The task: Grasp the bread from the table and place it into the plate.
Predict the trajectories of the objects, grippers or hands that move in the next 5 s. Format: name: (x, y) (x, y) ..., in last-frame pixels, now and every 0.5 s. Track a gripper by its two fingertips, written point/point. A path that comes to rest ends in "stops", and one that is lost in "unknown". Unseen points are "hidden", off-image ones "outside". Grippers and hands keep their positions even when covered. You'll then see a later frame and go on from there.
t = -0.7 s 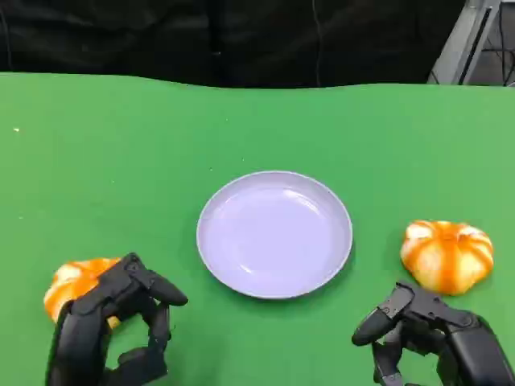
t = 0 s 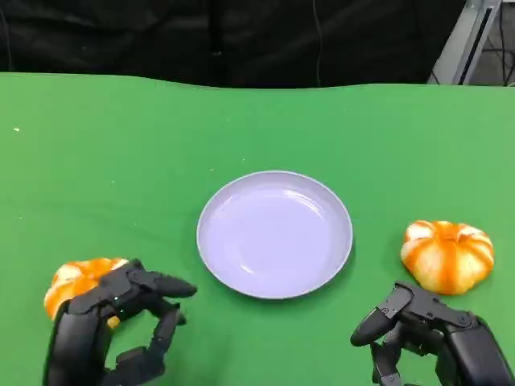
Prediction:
orange striped bread roll: (93, 294) (93, 294) (97, 291) (115, 277) (133, 262) (157, 246) (205, 224) (253, 202) (261, 212) (248, 230) (245, 235)
left gripper: (182, 317)/(196, 290) (161, 325)/(173, 256) (147, 326)/(157, 230) (160, 302)/(167, 231) (172, 278)/(178, 233) (191, 255)/(197, 230) (237, 235)/(247, 212) (284, 215)/(297, 193) (282, 235)/(304, 200) (270, 257)/(297, 184) (252, 268)/(266, 171)
right gripper: (377, 337)/(352, 343) (375, 336)/(350, 340) (373, 335)/(349, 339) (372, 335)/(347, 339) (370, 335)/(346, 339) (369, 335)/(344, 339) (369, 337)/(344, 341) (369, 339)/(344, 343) (367, 340)/(343, 345) stops

